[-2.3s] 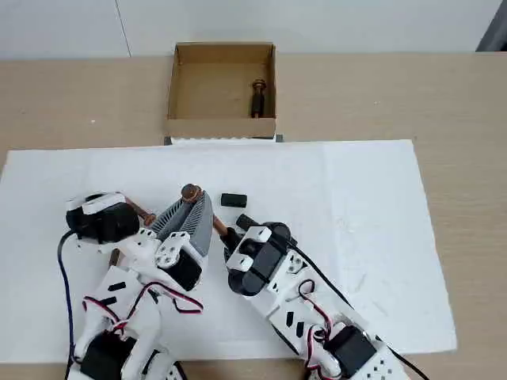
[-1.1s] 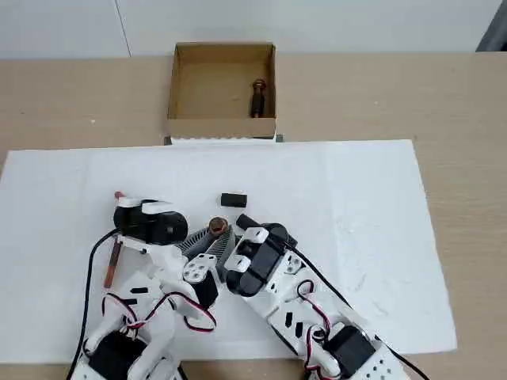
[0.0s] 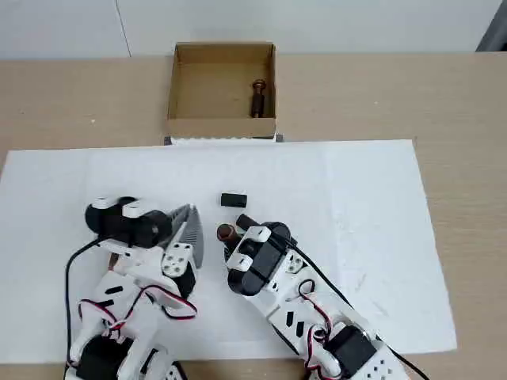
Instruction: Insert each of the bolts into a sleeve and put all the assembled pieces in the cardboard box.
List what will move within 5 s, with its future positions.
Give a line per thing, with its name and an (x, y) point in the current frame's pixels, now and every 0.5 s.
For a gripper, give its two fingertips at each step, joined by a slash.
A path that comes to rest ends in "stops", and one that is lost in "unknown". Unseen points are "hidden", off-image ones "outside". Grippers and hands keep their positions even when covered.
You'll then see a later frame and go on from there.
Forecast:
copper-colored bolt: (231, 241) (265, 218) (295, 199) hidden hidden hidden hidden hidden (248, 104) hidden (248, 104)
black sleeve: (233, 242) (266, 219) (296, 202) (278, 155) (259, 108) (246, 90) (239, 90) hidden (246, 110) hidden (246, 110)
left gripper: (189, 205)/(195, 206) (162, 215)/(169, 215) (166, 217)/(173, 217) stops
right gripper: (225, 249)/(242, 236) (259, 227)/(276, 216) (286, 206)/(306, 199) (269, 158)/(287, 151) (251, 110)/(268, 104) (240, 93)/(257, 88) (235, 97)/(253, 91) (237, 101)/(262, 93) (249, 121)/(272, 112) (260, 167)/(282, 157) (267, 213)/(289, 201)

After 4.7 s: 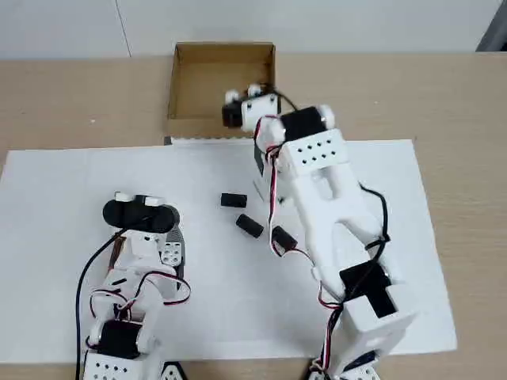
black sleeve: (284, 238) (284, 238) (284, 239) (284, 240) (290, 225) (298, 206) (306, 187) (328, 206) (354, 236) (355, 250) (352, 256)
left gripper: (166, 217)/(173, 217) (166, 217)/(173, 217) (166, 217)/(173, 217) (166, 217)/(173, 217) (166, 217)/(173, 217) (166, 217)/(173, 217) (166, 217)/(173, 217) (146, 212)/(154, 212) (121, 206)/(129, 206) (93, 196)/(103, 196) (84, 223)/(99, 228)
right gripper: (263, 190)/(285, 180) (269, 228)/(292, 215) (272, 234)/(290, 222) (275, 241)/(289, 230) (282, 228)/(296, 218) (290, 211)/(306, 201) (299, 193)/(316, 184) (319, 208)/(338, 202) (342, 231)/(363, 230) (341, 242)/(363, 242) (339, 247)/(361, 247)

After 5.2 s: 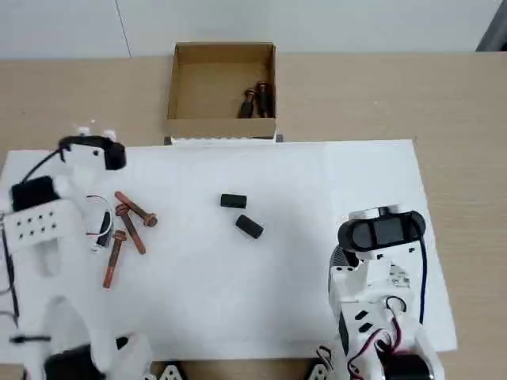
black sleeve: (352, 256) (352, 256) (352, 256) (352, 256) (353, 256) (353, 255) (344, 247) (334, 239) (278, 237) (245, 240) (244, 241)
copper-colored bolt: (114, 258) (114, 258) (112, 257) (109, 252) (105, 227) (100, 203) (105, 206) (109, 209) (160, 211) (197, 227) (207, 239)
left gripper: (82, 239)/(100, 249) (92, 246)/(112, 253) (99, 248)/(115, 253) (102, 245)/(114, 248) (96, 222)/(110, 224) (90, 199)/(105, 200) (95, 200)/(111, 200) (101, 202)/(117, 200) (146, 199)/(164, 195) (178, 195)/(189, 193) (177, 191)/(183, 192)
right gripper: (339, 248)/(360, 248) (339, 248)/(360, 248) (339, 248)/(360, 248) (339, 247)/(361, 248) (340, 246)/(361, 246) (341, 244)/(362, 245) (333, 239)/(353, 237) (326, 234)/(345, 230) (267, 238)/(286, 229) (234, 245)/(252, 233) (234, 245)/(251, 234)

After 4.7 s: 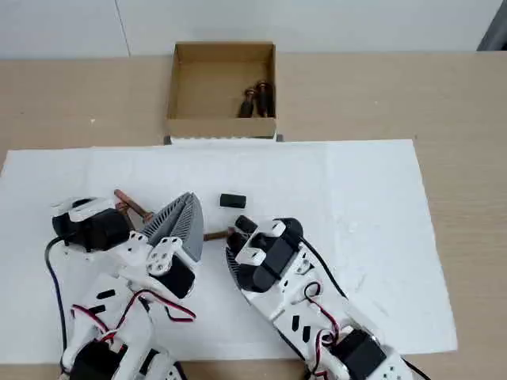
black sleeve: (238, 243) (248, 239) (269, 222) (291, 228) (297, 230) stops
left gripper: (187, 193)/(193, 193) (170, 190)/(177, 191) (159, 208)/(166, 208) (156, 204)/(165, 205) (157, 218)/(164, 223) (173, 220)/(181, 230) (192, 220)/(200, 234) (199, 229)/(206, 246) (202, 232)/(208, 250) (204, 236)/(209, 251) (207, 233)/(212, 245)
right gripper: (227, 249)/(245, 236) (238, 242)/(256, 232) (257, 228)/(276, 218) (280, 230)/(299, 221) (286, 231)/(305, 222) stops

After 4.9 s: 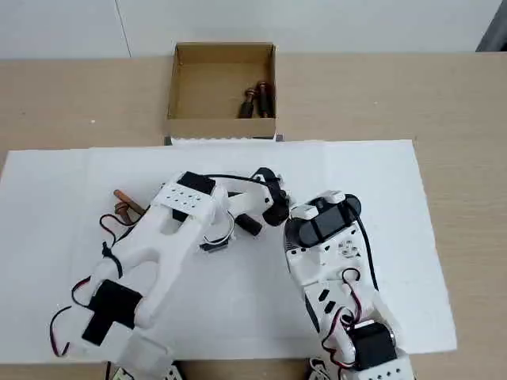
black sleeve: (298, 230) (300, 230) (302, 231) (279, 230) (256, 229) (239, 231) (234, 237) (234, 240) (241, 235) (234, 241) (236, 240)
copper-colored bolt: hidden (219, 215) (219, 198) (197, 195) (175, 193) (171, 193) (189, 197) (201, 202) (213, 216) (212, 211) (217, 217)
left gripper: (205, 238)/(210, 250) (215, 210)/(220, 222) (215, 193)/(226, 201) (191, 191)/(205, 194) (168, 189)/(184, 187) (161, 189)/(178, 183) (176, 191)/(191, 184) (187, 195)/(204, 188) (197, 206)/(214, 200) (196, 200)/(214, 195) (202, 206)/(219, 201)
right gripper: (287, 230)/(306, 222) (288, 220)/(307, 215) (291, 226)/(310, 221) (268, 228)/(287, 220) (245, 230)/(264, 220) (228, 234)/(247, 222) (222, 240)/(242, 227) (223, 243)/(243, 230) (230, 240)/(249, 225) (223, 245)/(242, 230) (224, 243)/(241, 226)

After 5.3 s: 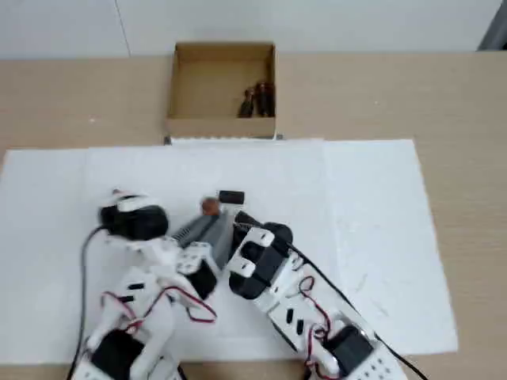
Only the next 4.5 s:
black sleeve: (238, 238) hidden (237, 241) (261, 233) (279, 215) (261, 162) (244, 98) hidden hidden hidden
copper-colored bolt: (224, 224) (228, 234) hidden (276, 223) (277, 210) (260, 158) (244, 95) hidden hidden hidden
left gripper: (209, 213)/(227, 210) (216, 225)/(234, 222) (206, 210)/(234, 212) (169, 206)/(187, 208) (151, 221)/(159, 222) (155, 232)/(162, 234) (155, 233)/(162, 234) (155, 233)/(162, 234) (151, 232)/(158, 234) (147, 232)/(154, 234)
right gripper: (227, 241)/(241, 224) (224, 243)/(240, 225) (226, 244)/(241, 225) (249, 234)/(267, 222) (264, 216)/(285, 207) (247, 168)/(269, 159) (236, 107)/(255, 98) (222, 98)/(241, 85) (219, 88)/(242, 75) (215, 86)/(242, 70)

